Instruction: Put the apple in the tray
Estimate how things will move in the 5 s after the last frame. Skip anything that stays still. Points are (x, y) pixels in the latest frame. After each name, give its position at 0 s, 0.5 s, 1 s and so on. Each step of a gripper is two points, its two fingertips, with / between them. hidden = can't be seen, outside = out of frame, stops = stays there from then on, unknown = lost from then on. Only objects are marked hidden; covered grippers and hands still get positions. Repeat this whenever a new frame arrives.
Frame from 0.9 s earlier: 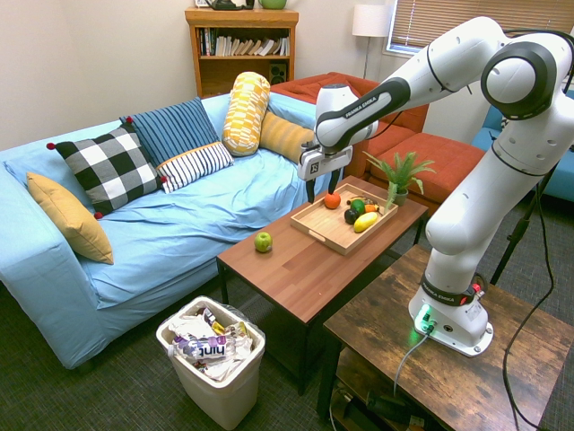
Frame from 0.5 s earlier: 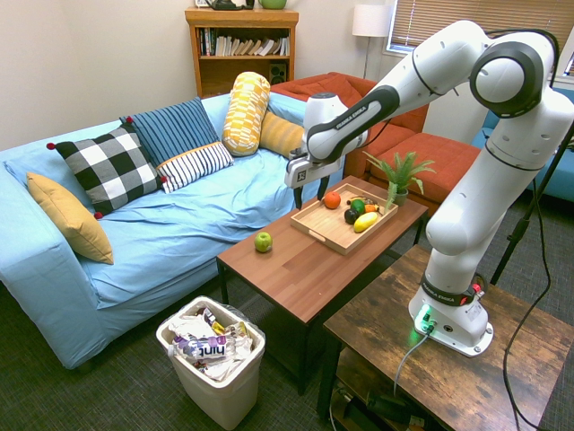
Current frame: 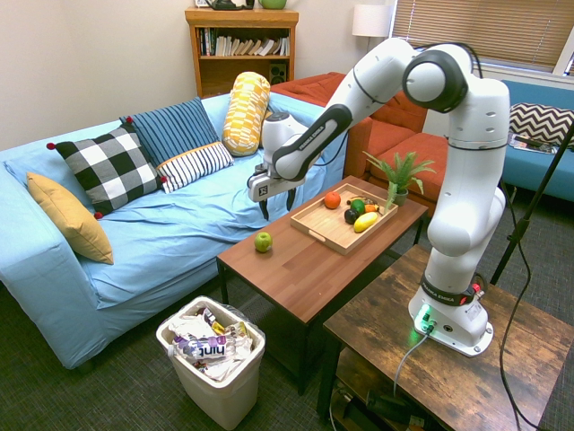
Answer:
green apple: (263, 242) (263, 242) (263, 241) (263, 240) (263, 239) (288, 218) (314, 207) (322, 212) (327, 216) (327, 219) (327, 221)
robot gripper: (267, 220)/(289, 210) (256, 234)/(277, 225) (255, 238)/(275, 230) (255, 242)/(274, 234) (255, 245)/(273, 238) (279, 223)/(297, 217) (305, 211)/(323, 207) (313, 215)/(331, 212) (319, 220)/(337, 217) (319, 223)/(337, 220) (318, 225)/(338, 222)

